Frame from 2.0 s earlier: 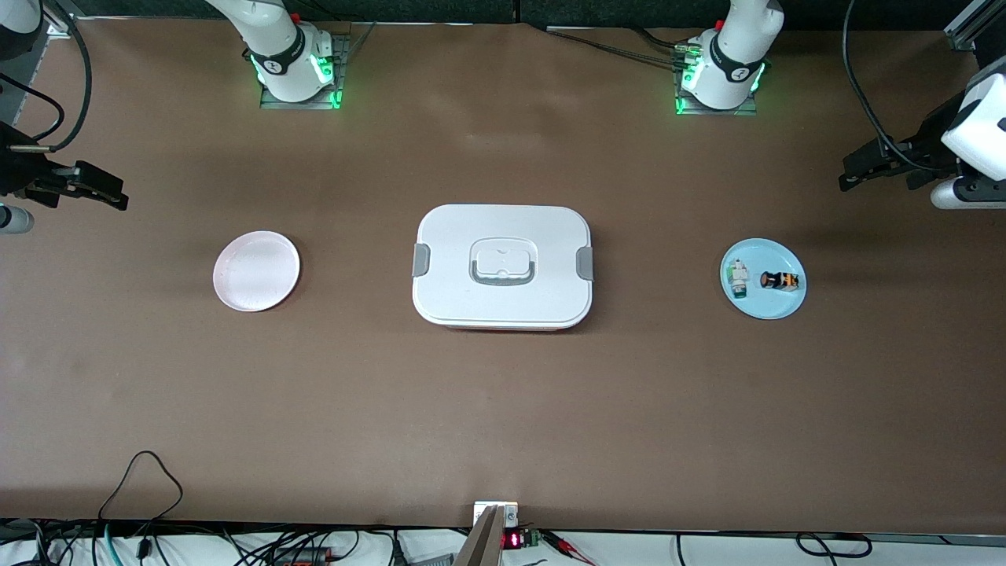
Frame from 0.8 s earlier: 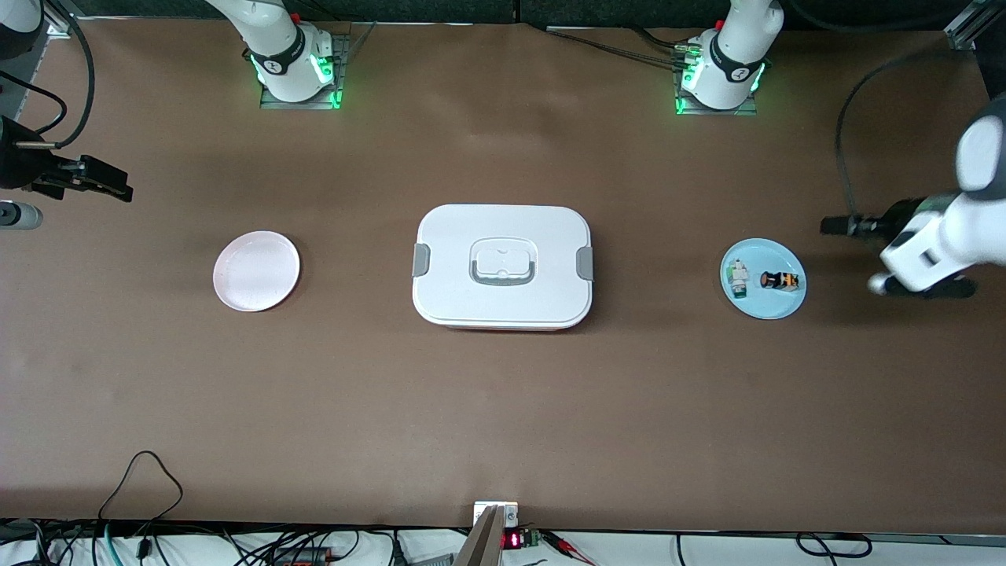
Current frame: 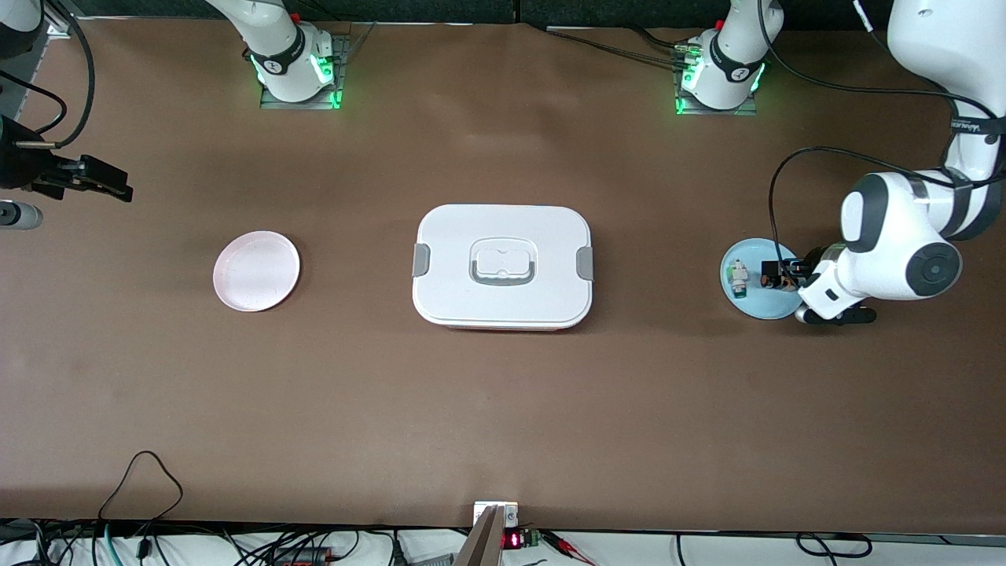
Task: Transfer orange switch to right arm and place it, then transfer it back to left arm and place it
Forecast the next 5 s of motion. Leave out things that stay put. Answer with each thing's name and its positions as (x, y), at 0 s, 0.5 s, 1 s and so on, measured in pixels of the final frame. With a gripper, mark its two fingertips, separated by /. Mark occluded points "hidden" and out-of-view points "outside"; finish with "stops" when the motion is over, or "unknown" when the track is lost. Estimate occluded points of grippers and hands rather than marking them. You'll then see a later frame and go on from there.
orange and black switch: (780, 281) (780, 281) (780, 281) (780, 281) (780, 281) (779, 278) (763, 260) (724, 234) (634, 179) (562, 145) (481, 151)
robot's left gripper: (765, 268)/(808, 267) (762, 273)/(804, 274) (762, 277)/(802, 281) (762, 278)/(802, 282) (766, 279)/(796, 282) (765, 277)/(795, 279) (757, 259)/(787, 258) (701, 229)/(732, 220) (617, 185)/(647, 161) (537, 166)/(561, 124) (467, 173)/(486, 127)
robot's right gripper: (66, 194)/(128, 196) (66, 194)/(129, 197) (62, 199)/(125, 201) (53, 199)/(117, 203) (52, 199)/(116, 203) (51, 198)/(115, 202) (57, 190)/(119, 195) (80, 190)/(139, 191) (150, 200)/(193, 195) (237, 225)/(257, 215) (315, 238)/(318, 220)

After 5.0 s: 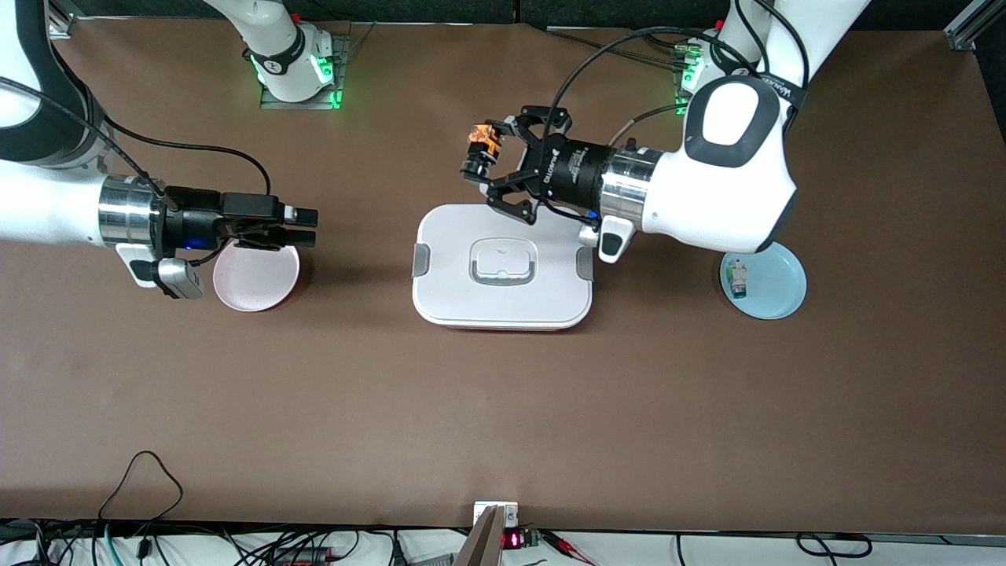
robot's right gripper: (315, 238)/(318, 220) (356, 230)/(344, 207) (388, 217)/(370, 191) (440, 184)/(424, 154) (488, 167)/(478, 138) (496, 164)/(487, 137) (489, 170)/(479, 145) (493, 164)/(487, 149) stops

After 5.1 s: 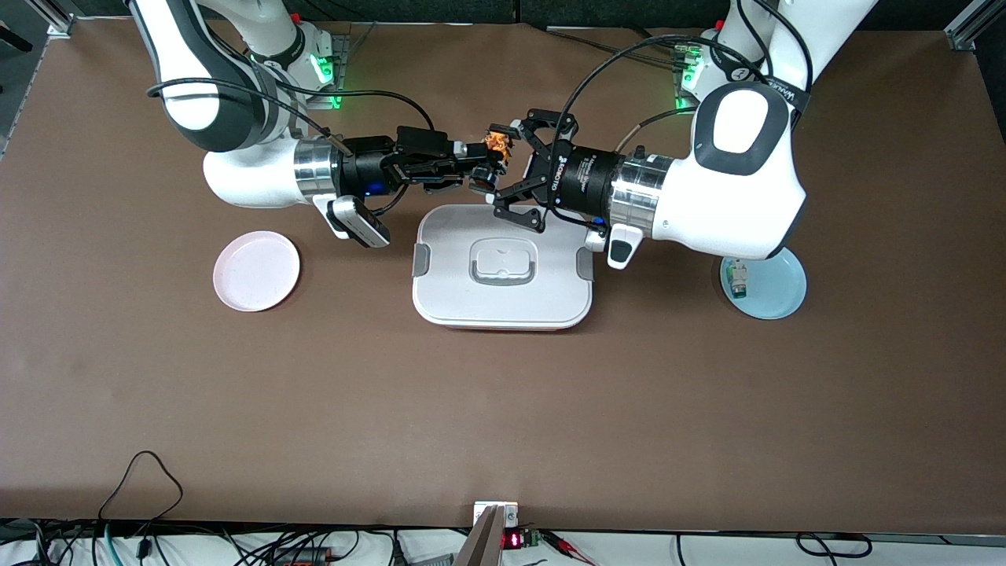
orange and black switch: (494, 156) (493, 156) (487, 162) (475, 167) (458, 179) (427, 194) (364, 229) (310, 252) (266, 263) (229, 270) (239, 268)
robot's left gripper: (472, 184)/(491, 131) (473, 187)/(494, 128) (474, 192)/(496, 128) (475, 195)/(496, 130) (510, 209)/(529, 142) (543, 204)/(569, 148) (568, 194)/(614, 170) (634, 172)/(694, 176) (704, 172)/(767, 177) (782, 193)/(842, 190) (791, 194)/(853, 191)
robot's right gripper: (492, 163)/(488, 151) (492, 163)/(488, 151) (485, 169)/(481, 157) (476, 171)/(472, 158) (461, 183)/(458, 170) (425, 198)/(426, 186) (354, 235)/(361, 223) (299, 256)/(309, 243) (243, 264)/(252, 249) (213, 279)/(219, 263) (229, 283)/(233, 268)

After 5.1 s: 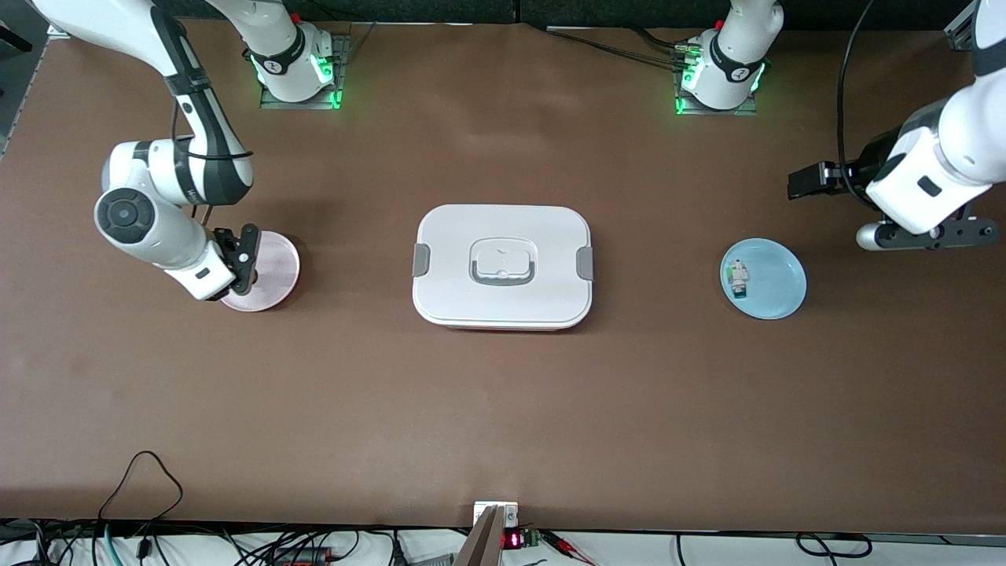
robot's left gripper: (791, 193)/(854, 190) (818, 194)/(879, 186) (833, 196)/(893, 187) (810, 193)/(871, 187) (815, 195)/(876, 190) (818, 211)/(880, 208) (821, 211)/(883, 208) (820, 208)/(883, 205) (822, 202)/(885, 201) (820, 182)/(882, 181) (816, 176)/(879, 175)
robot's right gripper: (233, 284)/(236, 268) (244, 280)/(245, 265) (247, 277)/(247, 263) (253, 273)/(253, 259) (245, 281)/(248, 252) (245, 299)/(260, 259) (229, 306)/(259, 267) (201, 297)/(249, 278) (173, 260)/(225, 257) (39, 231)/(103, 241) (27, 220)/(90, 229)

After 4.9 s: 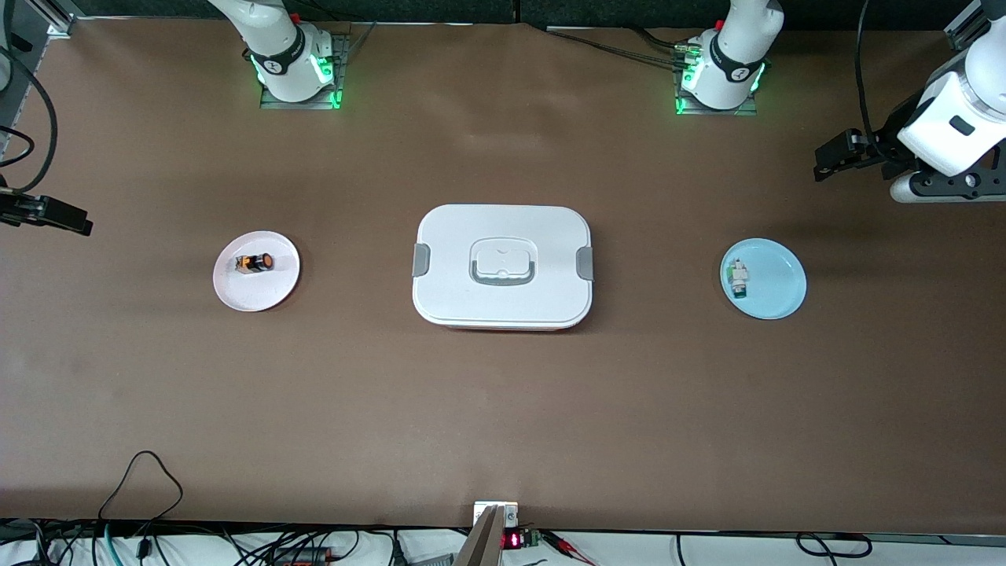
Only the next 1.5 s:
robot's right gripper: (24, 220)/(88, 229) (43, 207)/(103, 215) stops

